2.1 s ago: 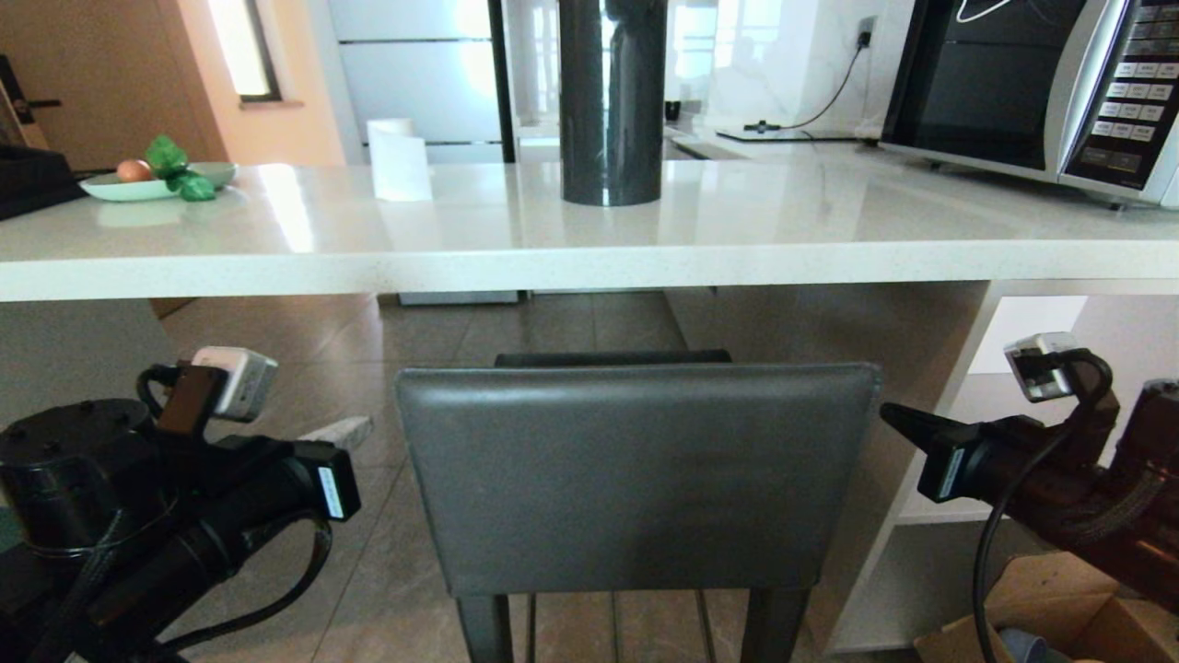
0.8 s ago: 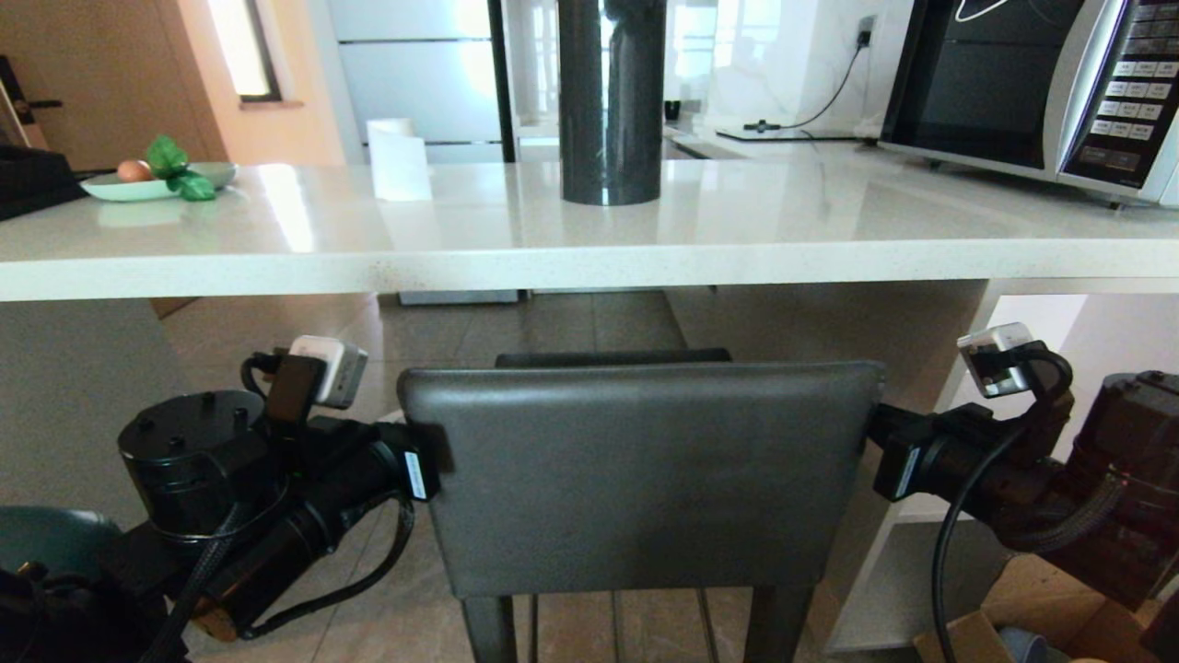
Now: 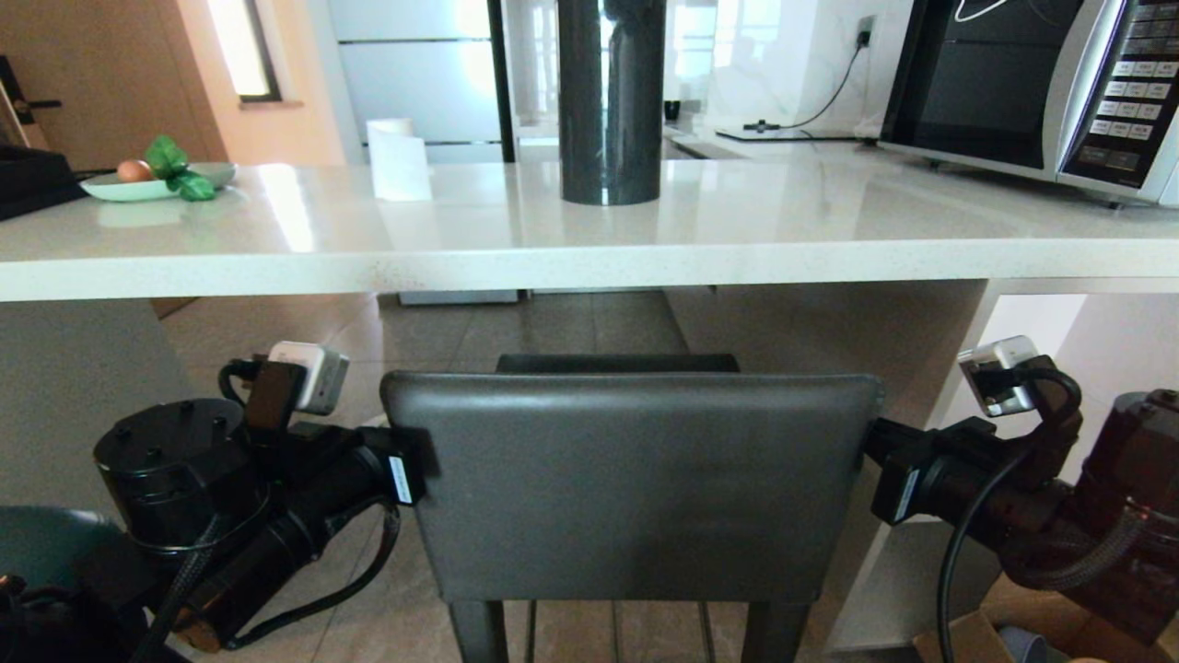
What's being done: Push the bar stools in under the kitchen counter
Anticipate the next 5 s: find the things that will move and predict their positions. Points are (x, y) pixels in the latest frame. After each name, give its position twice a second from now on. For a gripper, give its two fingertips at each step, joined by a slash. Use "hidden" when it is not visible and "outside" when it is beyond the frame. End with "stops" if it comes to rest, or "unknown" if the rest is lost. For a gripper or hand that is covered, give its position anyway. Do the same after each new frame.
gray leather bar stool: (632, 516) (632, 516) (638, 517) (639, 518) (639, 518) (637, 520) (635, 523) (632, 526) (625, 527) (618, 527) (611, 530)
teal leather bar stool: (37, 571) (39, 569) (77, 555) (117, 535) (144, 513) (153, 507) stops
robot's left gripper: (462, 409)/(465, 410) (463, 406)/(466, 407) (479, 421)/(482, 421) (480, 419)/(483, 420) (480, 419)/(483, 419) (475, 422)/(478, 422) (461, 423)/(464, 424) (454, 417)/(457, 418) (439, 412)/(442, 412) (433, 405)/(436, 405) (371, 411)/(374, 412)
robot's right gripper: (806, 406)/(808, 405) (807, 406)/(810, 405) (808, 405)/(811, 403) (808, 403)/(810, 402) (807, 405)/(810, 403) (810, 405)/(812, 403) (819, 405)/(822, 404) (814, 420)/(816, 418) (803, 419)/(806, 418) (802, 416)/(804, 415) (836, 406)/(839, 405)

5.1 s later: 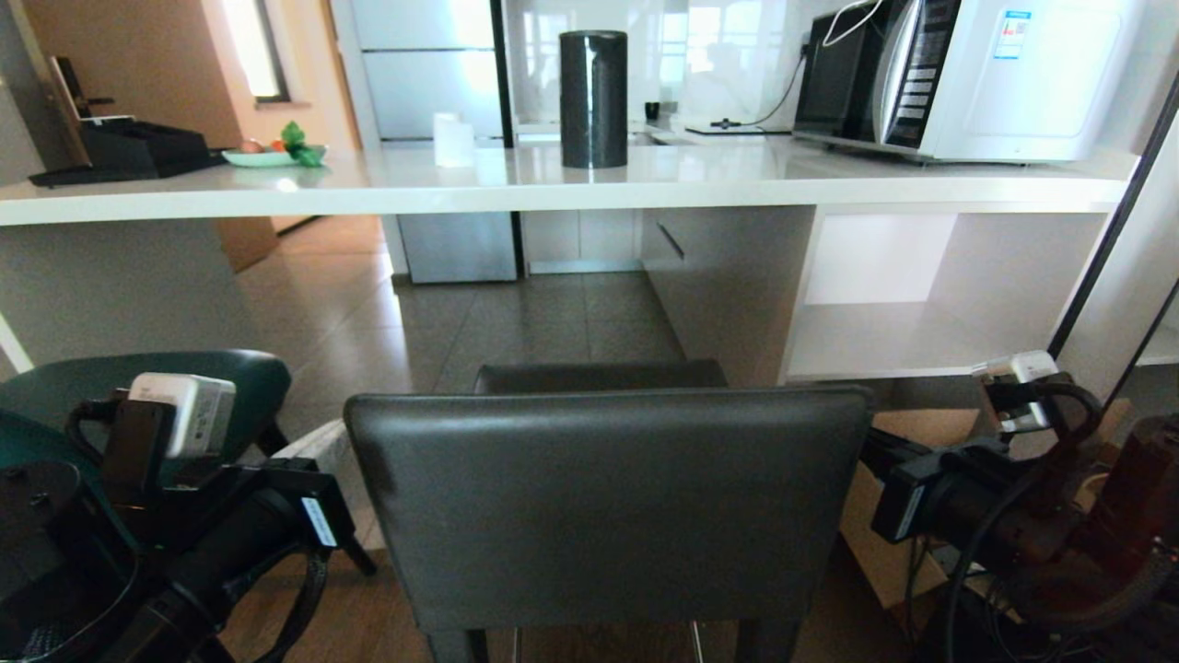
robot's left gripper: (362, 416)/(365, 416) (298, 434)/(301, 435) (155, 437)/(159, 437) outside outside outside outside stops
robot's right gripper: (845, 403)/(848, 402) (916, 391)/(919, 390) (1043, 430)/(1047, 429) outside outside outside outside outside outside stops

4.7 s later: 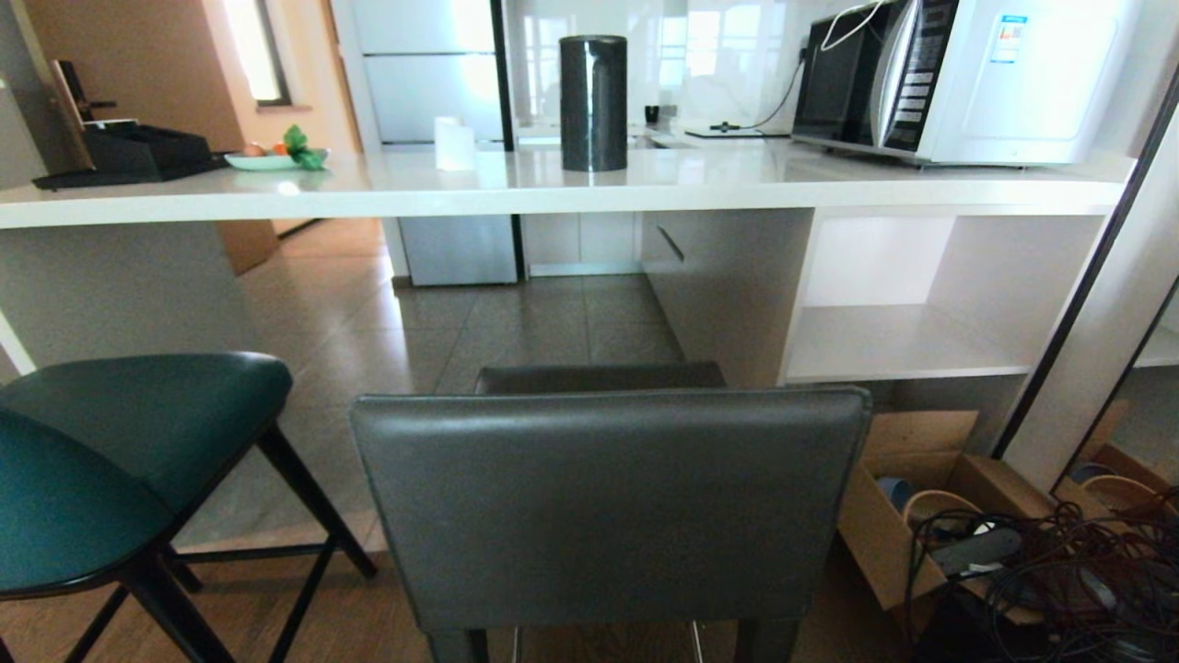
gray leather bar stool: (612, 530) (623, 521) (635, 511) (679, 505) (776, 505) (849, 505) (906, 505) (944, 505) (973, 505) (997, 505) (1006, 505)
teal leather bar stool: (158, 505) (163, 502) (167, 499) (176, 497) (201, 497) (233, 497) (275, 497) (344, 497) (439, 496) (523, 495) (558, 495)

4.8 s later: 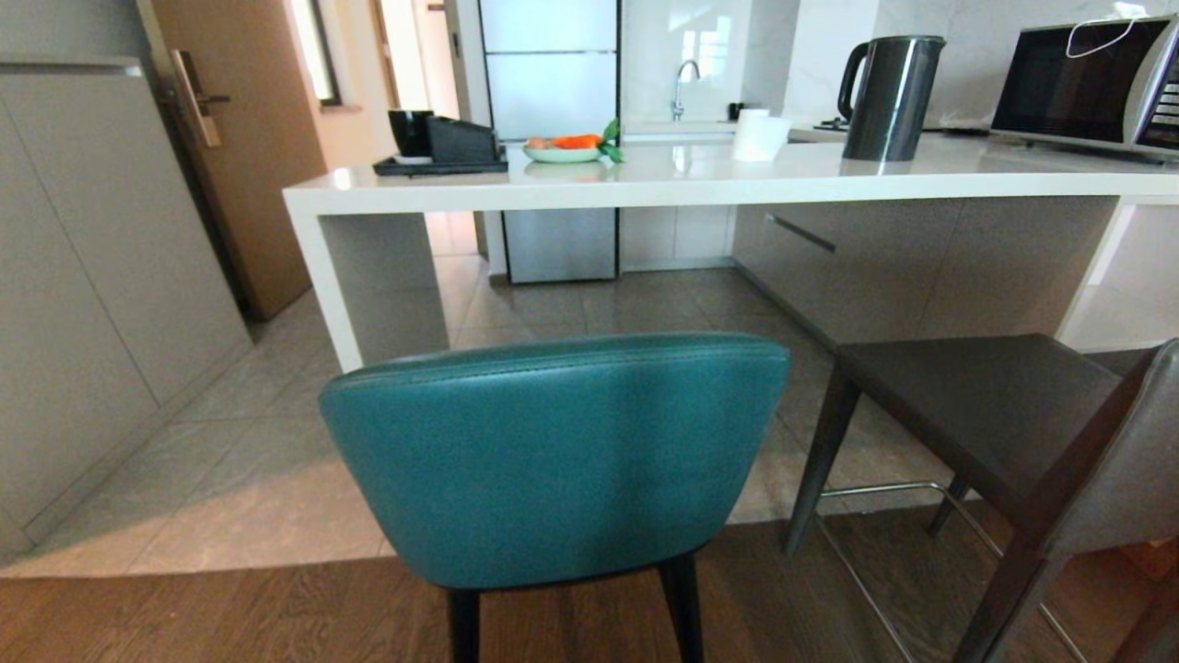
robot's left gripper: outside outside outside outside (98, 508)/(102, 508) (290, 403)/(293, 403) (337, 430)/(340, 430) (369, 431)/(371, 431) (390, 424)/(393, 424) (393, 420)/(396, 420) (391, 413)/(394, 413)
robot's right gripper: outside outside outside outside outside (1051, 375)/(1054, 375) (872, 345)/(875, 344) (787, 349)/(789, 348) (761, 347)/(764, 346) (748, 336)/(751, 335) (740, 326)/(743, 326)

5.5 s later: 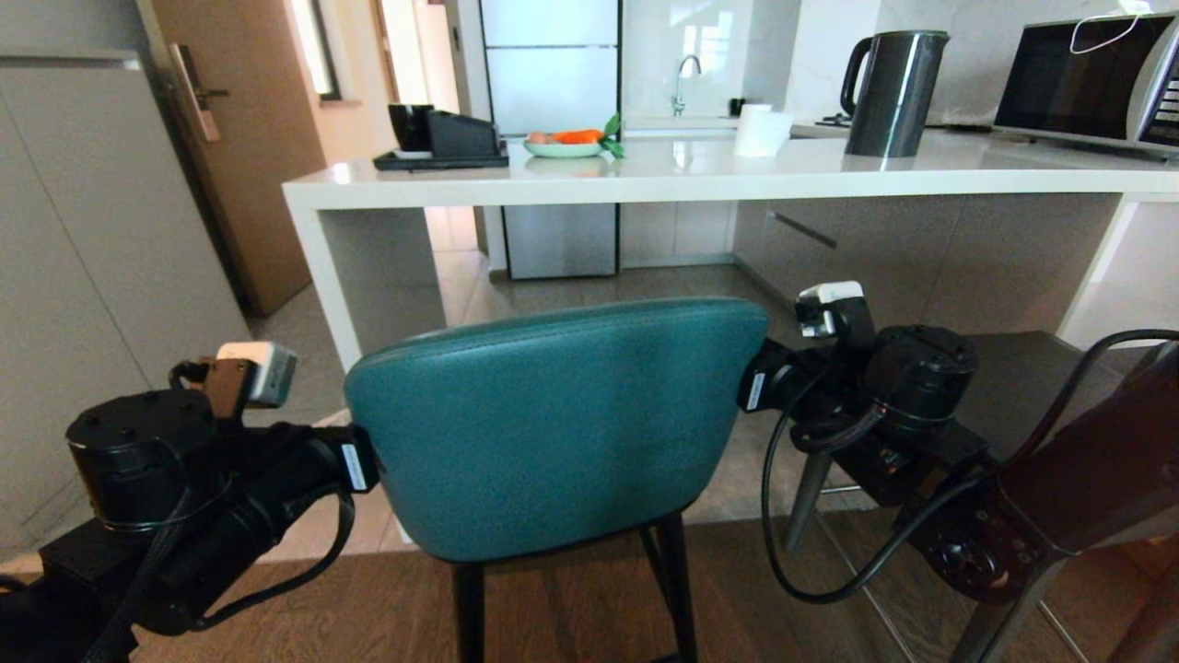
teal leather bar stool: (558, 477) (577, 465) (580, 459) (577, 455) stops
robot's left gripper: (399, 398)/(401, 398) (427, 355)/(429, 356) (432, 359)/(435, 359) (428, 357)/(431, 357) (424, 344)/(427, 344) (429, 343)/(432, 343) (420, 368)/(423, 368) (419, 377)/(422, 377) stops
robot's right gripper: (731, 322)/(734, 321) (737, 326)/(739, 326) (732, 316)/(735, 315) (726, 312)/(728, 312) (721, 314)/(724, 314) (720, 320)/(723, 320) (752, 313)/(755, 312) (779, 306)/(782, 306) (768, 291)/(771, 290) (752, 294)/(755, 293) (726, 300)/(728, 300)

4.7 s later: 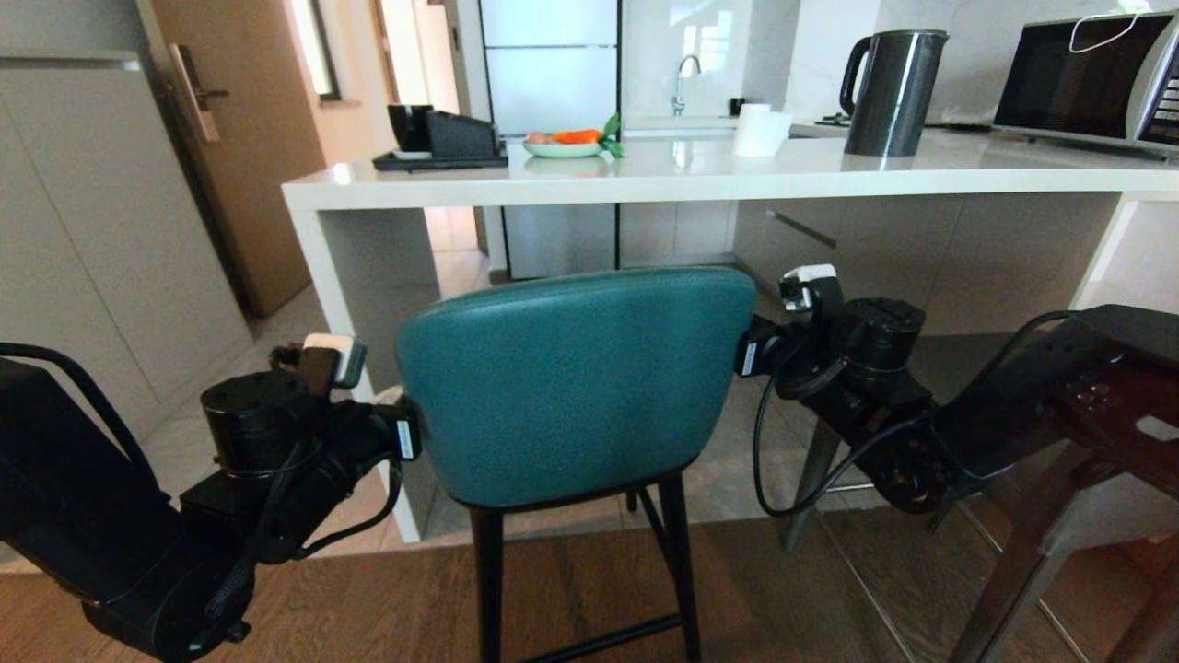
gray leather bar stool: (1006, 505) (1006, 505) (1006, 505) (1006, 505) (1006, 505) (1006, 505) (1006, 505) (1006, 505) (1006, 505) (1009, 508) (1030, 527)
robot's left gripper: (419, 382)/(421, 382) (421, 377)/(423, 377) (426, 362)/(428, 362) (421, 366)/(424, 366) (417, 383)/(419, 383) (404, 392)/(407, 392) (399, 371)/(401, 371) (418, 349)/(421, 349) (417, 345)/(420, 345) (412, 354)/(414, 354) (411, 357)/(413, 357)
robot's right gripper: (741, 298)/(743, 297) (714, 304)/(716, 304) (697, 312)/(699, 311) (694, 314)/(697, 313) (706, 310)/(708, 310) (735, 277)/(737, 276) (700, 285)/(702, 285) (681, 298)/(683, 297) (680, 303)/(682, 302) (681, 311)/(683, 310) (677, 320)/(679, 319)

